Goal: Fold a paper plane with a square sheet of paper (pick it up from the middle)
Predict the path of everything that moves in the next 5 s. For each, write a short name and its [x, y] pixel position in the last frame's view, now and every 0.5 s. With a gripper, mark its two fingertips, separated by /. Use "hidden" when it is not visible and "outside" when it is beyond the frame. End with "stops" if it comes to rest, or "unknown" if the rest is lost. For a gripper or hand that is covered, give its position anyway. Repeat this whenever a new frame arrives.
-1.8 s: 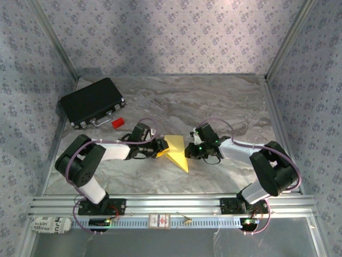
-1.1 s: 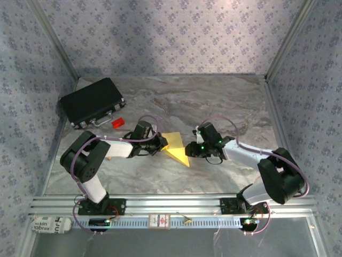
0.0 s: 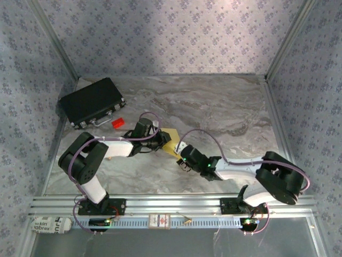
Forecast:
robot's left gripper: [170, 141]/[172, 139] [171, 141]/[172, 140] [171, 141]/[171, 140] [171, 141]/[171, 140] [167, 140]/[172, 136] [162, 141]/[168, 135] [162, 141]/[167, 135] [160, 141]/[166, 136] [160, 141]/[165, 136] [161, 141]/[165, 137] [165, 141]/[165, 140]
robot's right gripper: [180, 159]/[185, 154] [179, 155]/[183, 151] [180, 154]/[184, 151] [181, 152]/[182, 151] [180, 154]/[181, 153] [180, 155]/[181, 154] [179, 154]/[179, 154] [178, 154]/[179, 154] [178, 154]/[179, 154] [179, 155]/[180, 155] [177, 155]/[177, 155]

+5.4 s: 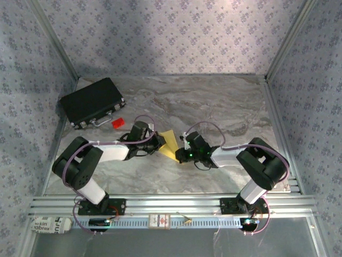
robot's left gripper: [166, 143]/[167, 143] [171, 140]/[171, 139] [173, 141]/[173, 141] [173, 142]/[173, 142] stops
robot's right gripper: [176, 155]/[177, 155] [177, 154]/[177, 154] [177, 154]/[178, 154] [177, 154]/[177, 154] [177, 154]/[177, 154] [177, 154]/[177, 154] [177, 154]/[178, 154] [179, 157]/[179, 157] [180, 159]/[180, 159] [180, 161]/[181, 161] [181, 162]/[182, 162]

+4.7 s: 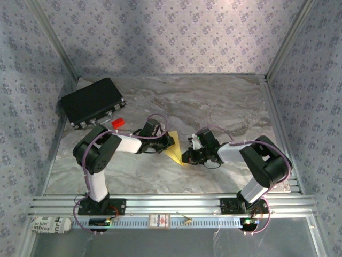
robot's right gripper: [181, 161]/[181, 161] [182, 163]/[182, 163] [183, 164]/[183, 164] [184, 165]/[184, 165] [185, 160]/[186, 160] [174, 151]/[174, 151] [174, 154]/[174, 154] [177, 158]/[177, 158] [180, 162]/[180, 162] [184, 166]/[184, 166] [182, 161]/[182, 161]

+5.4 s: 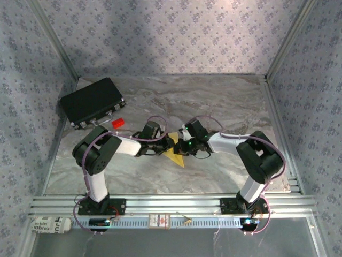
robot's left gripper: [175, 145]/[175, 145] [175, 145]/[175, 145] [175, 145]/[175, 145] [175, 145]/[175, 145] [175, 145]/[175, 145] [175, 145]/[175, 145] [177, 152]/[177, 152] [174, 149]/[174, 149] [170, 145]/[170, 145] [175, 148]/[175, 148] [170, 141]/[170, 141]
robot's right gripper: [174, 153]/[174, 153] [175, 155]/[175, 155] [179, 161]/[179, 161] [181, 160]/[181, 160] stops

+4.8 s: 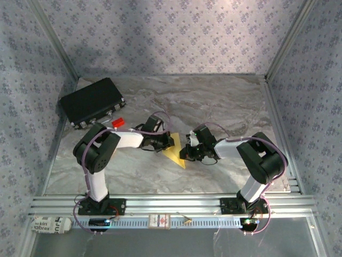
robot's left gripper: [174, 145]/[174, 145] [169, 139]/[169, 139] [161, 132]/[161, 132] [168, 131]/[168, 131] [180, 153]/[180, 153] [179, 150]/[179, 150] [169, 139]/[169, 139] [167, 135]/[167, 135] [165, 130]/[165, 130] [178, 143]/[178, 143] [177, 145]/[177, 145]
robot's right gripper: [180, 158]/[180, 158] [180, 158]/[180, 158] [181, 158]/[181, 158] [181, 159]/[181, 159] [182, 159]/[182, 159] [182, 159]/[182, 159] [182, 159]/[182, 159] [182, 159]/[182, 159] [182, 159]/[182, 159] [183, 159]/[183, 159] [190, 155]/[193, 156]

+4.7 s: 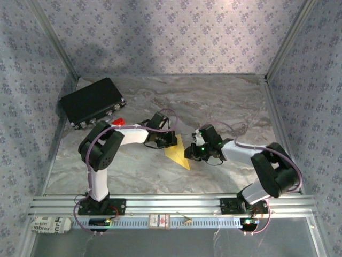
robot's right gripper: [184, 156]/[186, 157] [189, 158]/[193, 161] [187, 164]/[191, 167] [187, 166]/[191, 169] [187, 166]/[191, 169] [188, 166]/[192, 169] [188, 167]/[192, 169] [186, 164]/[190, 167] [186, 160]/[189, 162] [186, 160]/[188, 161] [188, 160]/[188, 160]

